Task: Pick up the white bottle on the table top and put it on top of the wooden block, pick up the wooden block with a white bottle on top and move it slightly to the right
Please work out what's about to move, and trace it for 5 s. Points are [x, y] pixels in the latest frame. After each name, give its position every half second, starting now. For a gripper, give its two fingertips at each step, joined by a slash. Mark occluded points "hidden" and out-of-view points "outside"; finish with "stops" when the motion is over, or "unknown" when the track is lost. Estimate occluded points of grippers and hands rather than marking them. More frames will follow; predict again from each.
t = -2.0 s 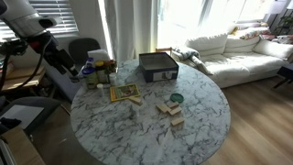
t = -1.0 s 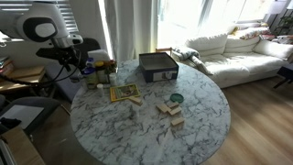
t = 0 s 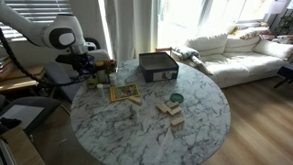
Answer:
small white bottle: [101, 90] [101, 90] [102, 90] [104, 90] [105, 89] [113, 83] [116, 85] [126, 90] [130, 92] [132, 94] [134, 94]
gripper: [95, 78]/[82, 76] [99, 82]/[87, 80] [102, 86]/[91, 83] [101, 87]/[96, 86] [104, 86]/[100, 85] [112, 79]/[108, 78] [115, 81]/[110, 80] [125, 86]/[121, 84] [129, 88]/[125, 86] [132, 90]/[127, 87] [133, 90]/[129, 88]

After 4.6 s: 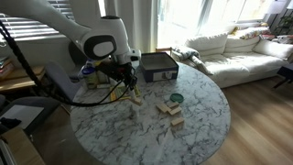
gripper: [132, 90]/[128, 87] [134, 90]/[129, 87] [137, 90]/[127, 84] [136, 94]/[125, 87] [139, 98]/[128, 90] [139, 102]/[127, 95] [140, 104]/[128, 97] stops

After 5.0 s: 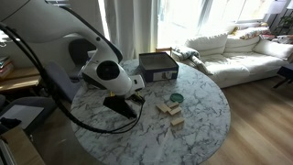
wooden block: [135, 99] [135, 99] [135, 99] [135, 99] [135, 99] [135, 99] [135, 99] [135, 99] [135, 97] [136, 94] [134, 92]
gripper: [140, 103]/[127, 97] [139, 103]/[127, 97] [140, 103]/[127, 97] [140, 103]/[128, 98] [141, 103]/[128, 98] [142, 103]/[129, 98] [141, 103]/[129, 98] [141, 103]/[130, 98] [143, 101]/[132, 96] [144, 97]/[132, 94] [141, 93]/[129, 90]

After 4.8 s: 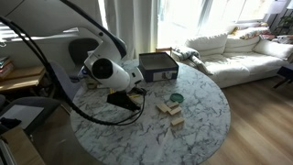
wooden block: [135, 92] [132, 91] [126, 92] hidden hidden hidden hidden hidden hidden hidden hidden
gripper: [143, 94]/[131, 91] [137, 91]/[125, 89] [128, 92]/[115, 92] [121, 95]/[108, 96] [117, 98]/[104, 100] [115, 101]/[102, 103] [117, 103]/[104, 106] [118, 104]/[106, 106] [119, 105]/[107, 107] stops

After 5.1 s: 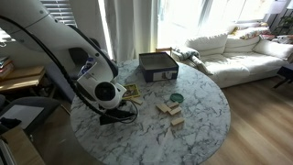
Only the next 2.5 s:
gripper: [121, 106]/[106, 108] [123, 109]/[108, 113] [125, 112]/[109, 116] [123, 99]/[104, 102] [114, 84]/[96, 82] [112, 80]/[96, 76]

